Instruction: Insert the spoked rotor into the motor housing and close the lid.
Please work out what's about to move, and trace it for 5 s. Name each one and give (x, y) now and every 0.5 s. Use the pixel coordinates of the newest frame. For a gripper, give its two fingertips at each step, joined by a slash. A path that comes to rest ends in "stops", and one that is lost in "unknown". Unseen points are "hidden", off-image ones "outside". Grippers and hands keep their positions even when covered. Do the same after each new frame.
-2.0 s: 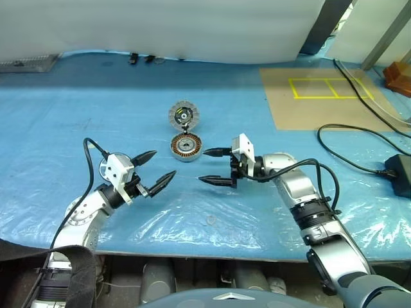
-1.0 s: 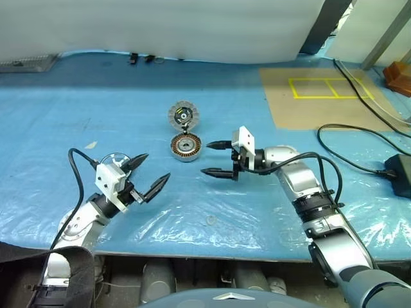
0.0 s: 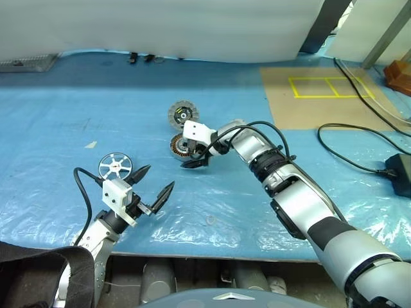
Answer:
motor housing with copper coils: (186, 147) (184, 147) (182, 161) (175, 174) stops
round gray motor lid: (184, 116) (182, 116) (176, 127) (159, 142) stops
left gripper: (150, 166)/(175, 181) (151, 162)/(175, 178) (146, 170)/(170, 187) (146, 169)/(170, 187) (150, 175)/(171, 195) (153, 168)/(175, 189) (159, 176)/(180, 197) (157, 178)/(179, 199) (156, 179)/(179, 200) (157, 180)/(180, 203) (153, 177)/(176, 199)
right gripper: (186, 142)/(180, 166) (182, 145)/(187, 162) (179, 158)/(187, 176) (173, 172)/(180, 199) (169, 152)/(176, 184) (205, 172)/(205, 202) (208, 193)/(214, 225) (199, 201)/(205, 234) (205, 202)/(211, 234) (208, 209)/(211, 225) (202, 209)/(205, 219)

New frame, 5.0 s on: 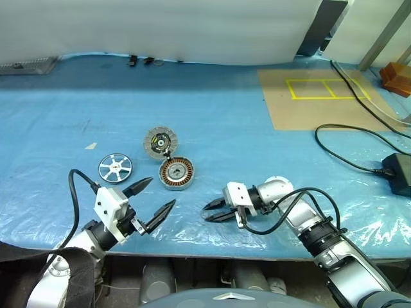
small metal ring: (205, 214) (178, 172) (171, 169) (174, 171) (176, 171) (176, 171) (176, 171) (176, 171) (176, 171) (176, 171) (177, 176)
left gripper: (153, 177)/(176, 199) (142, 172)/(166, 193) (141, 171)/(166, 190) (137, 171)/(164, 189) (137, 168)/(164, 186) (137, 169)/(164, 187) (138, 169)/(165, 187) (139, 170)/(165, 188) stops
right gripper: (202, 209)/(205, 219) (179, 167)/(179, 177) (169, 164)/(169, 172) (172, 167)/(173, 175) (175, 166)/(176, 173) (175, 166)/(175, 173) (174, 165)/(176, 174) (174, 165)/(178, 176) (168, 153)/(171, 172) (173, 167)/(173, 170) (171, 174)/(172, 177)

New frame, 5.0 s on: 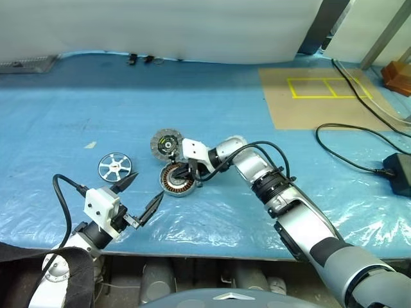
right gripper: (171, 174)/(172, 177) (171, 174)/(172, 177) (175, 178)/(176, 181) (174, 182)/(175, 185) (171, 174)/(171, 177) (175, 171)/(175, 175) (169, 167)/(170, 169) (175, 175)/(177, 177) (175, 180)/(177, 182) stops

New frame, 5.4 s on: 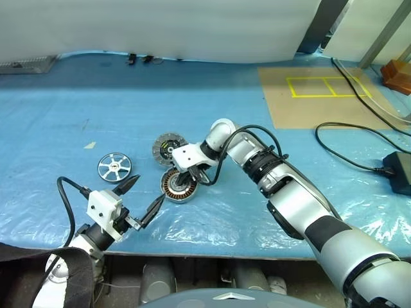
spoked rotor: (116, 167) (116, 167) (116, 167) (116, 167) (116, 167) (116, 167) (116, 167) (116, 167) (114, 167) (111, 168) (108, 170)
left gripper: (140, 175)/(166, 193) (141, 174)/(166, 192) (142, 173)/(167, 192) (141, 175)/(166, 193) (140, 177)/(165, 196) (140, 176)/(164, 195) (116, 150)/(141, 166) (112, 154)/(122, 165) (114, 154)/(123, 165) (104, 153)/(115, 163) (102, 160)/(113, 169)
right gripper: (175, 183)/(177, 185) (169, 174)/(170, 176) (163, 166)/(164, 168) (164, 173)/(165, 176) (169, 175)/(170, 178) (171, 178)/(171, 181) (170, 175)/(170, 178) (164, 171)/(164, 175) (166, 169)/(167, 173) stops

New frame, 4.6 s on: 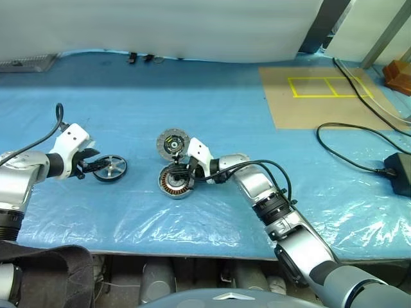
round gray motor lid: (173, 145) (173, 145) (173, 145) (173, 145) (174, 145) (171, 144) (163, 145) (177, 144) stops
spoked rotor: (110, 169) (107, 170) (107, 174) (116, 172) (146, 160) (162, 169) (166, 176) (179, 178) stops
left gripper: (100, 153)/(112, 162) (103, 161)/(113, 170) (104, 167)/(111, 176) (113, 167)/(119, 173) (143, 156)/(146, 163) (159, 166)/(163, 173) (159, 171)/(165, 180) (155, 163)/(171, 180) (178, 169)/(180, 171) (180, 170)/(182, 173) (185, 172)/(187, 175)
right gripper: (167, 169)/(168, 172) (166, 169)/(167, 172) (165, 170)/(166, 173) (168, 168)/(169, 171) (185, 161)/(185, 164) (193, 160)/(193, 163) (195, 160)/(195, 162) (194, 159)/(194, 162) (192, 157)/(192, 159) (190, 153)/(190, 156) (190, 154)/(190, 156)

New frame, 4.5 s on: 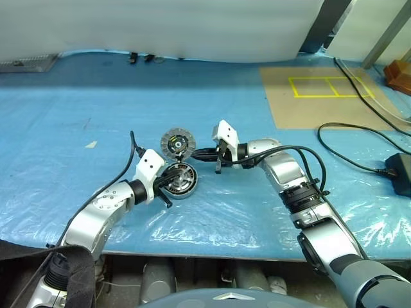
round gray motor lid: (178, 144) (178, 144) (178, 144) (178, 144) (178, 144) (177, 145) (176, 145) (177, 154) (175, 175) stops
left gripper: (180, 170)/(182, 173) (185, 172)/(187, 175) (190, 174)/(192, 177) (189, 170)/(191, 173) (180, 173)/(182, 176) (165, 180)/(167, 182) (147, 193)/(149, 195) (137, 201)/(139, 203) (139, 199)/(141, 201) (144, 198)/(146, 200) (143, 197)/(145, 199)
right gripper: (190, 153)/(190, 156) (190, 154)/(190, 156) (189, 155)/(189, 157) (187, 157)/(187, 159) (186, 157)/(186, 160) (185, 147)/(185, 150) (176, 132)/(177, 135) (173, 141)/(174, 143) (176, 165)/(176, 172) (171, 158)/(171, 182) (167, 164)/(168, 188)

